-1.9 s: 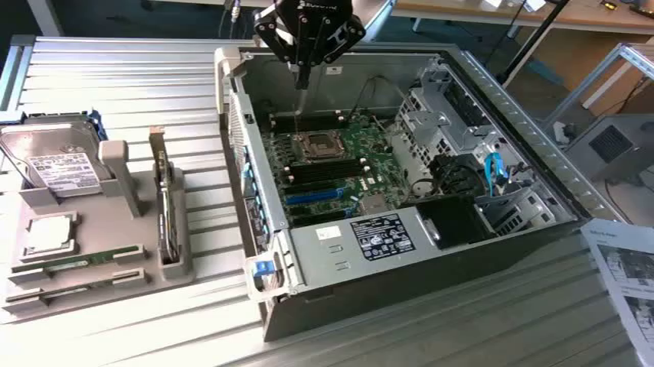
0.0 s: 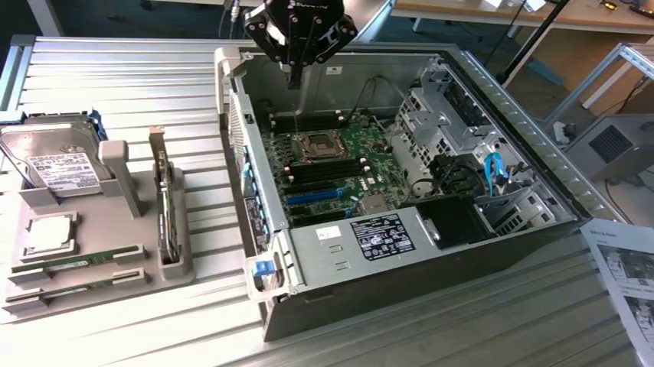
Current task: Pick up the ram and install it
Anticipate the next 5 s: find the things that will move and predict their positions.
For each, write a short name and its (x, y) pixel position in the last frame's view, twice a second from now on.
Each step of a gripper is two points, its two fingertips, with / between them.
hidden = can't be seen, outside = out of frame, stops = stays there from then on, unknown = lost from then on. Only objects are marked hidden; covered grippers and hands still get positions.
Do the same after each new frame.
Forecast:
gripper: (293, 87)/(292, 87) (287, 87)/(287, 87) (282, 88)/(281, 88) (275, 88)/(275, 88) (266, 89)/(266, 89) (258, 89)/(257, 89) (251, 89)/(251, 89) (243, 90)/(243, 90) (236, 90)/(235, 90) (229, 91)/(228, 91) (217, 91)/(216, 91)

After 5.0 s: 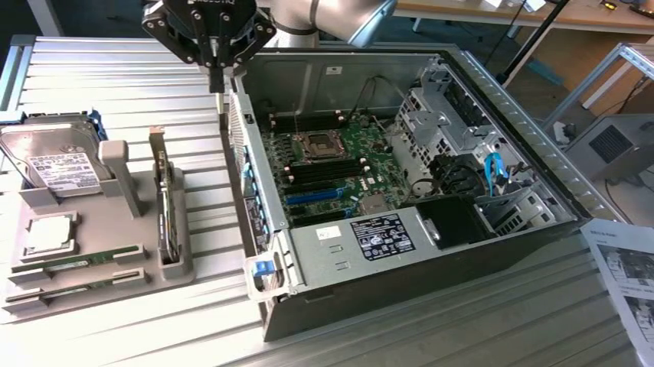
gripper: (217, 91)/(216, 91) (206, 92)/(205, 92) (191, 93)/(190, 93) (182, 94)/(181, 94) (172, 95)/(172, 95) (163, 95)/(162, 95) (151, 96)/(150, 96) (140, 97)/(139, 97) (130, 98)/(129, 98) (116, 99)/(116, 99) (104, 100)/(104, 100)

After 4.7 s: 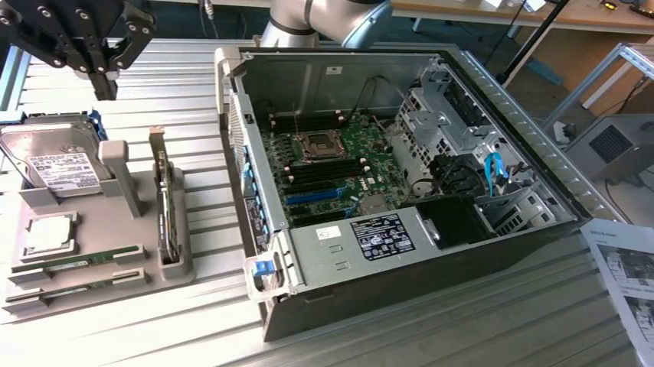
gripper: (110, 100)/(110, 100) (100, 101)/(100, 101) (89, 102)/(89, 102) (74, 103)/(73, 103) (72, 103)/(71, 103) (72, 103)/(71, 103) (71, 105)/(71, 105) (71, 109)/(70, 109) (70, 115)/(70, 115) (70, 120)/(69, 120) (69, 125)/(68, 125)

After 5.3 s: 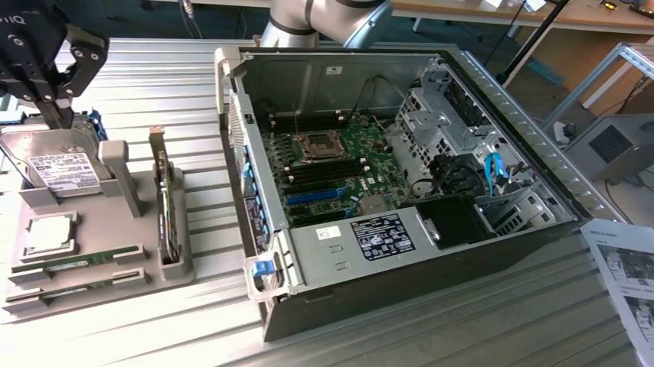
gripper: (69, 128)/(68, 128) (68, 134)/(67, 134) (67, 139)/(66, 139) (66, 139)/(66, 139) (60, 139)/(59, 139) (59, 139)/(58, 139) (59, 139)/(58, 139) (59, 139)/(58, 139) (58, 145)/(58, 145) (58, 149)/(57, 149) (57, 152)/(57, 152)

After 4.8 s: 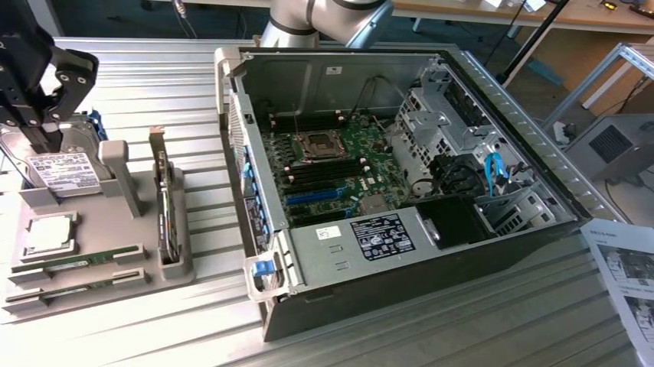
gripper: (58, 151)/(57, 151) (57, 155)/(56, 155) (56, 160)/(56, 160) (56, 162)/(55, 162) (56, 162)/(55, 163) (56, 162)/(55, 163) (57, 162)/(57, 162) (58, 162)/(57, 162) (57, 163)/(56, 163) (54, 167)/(53, 167) (51, 173)/(50, 173)

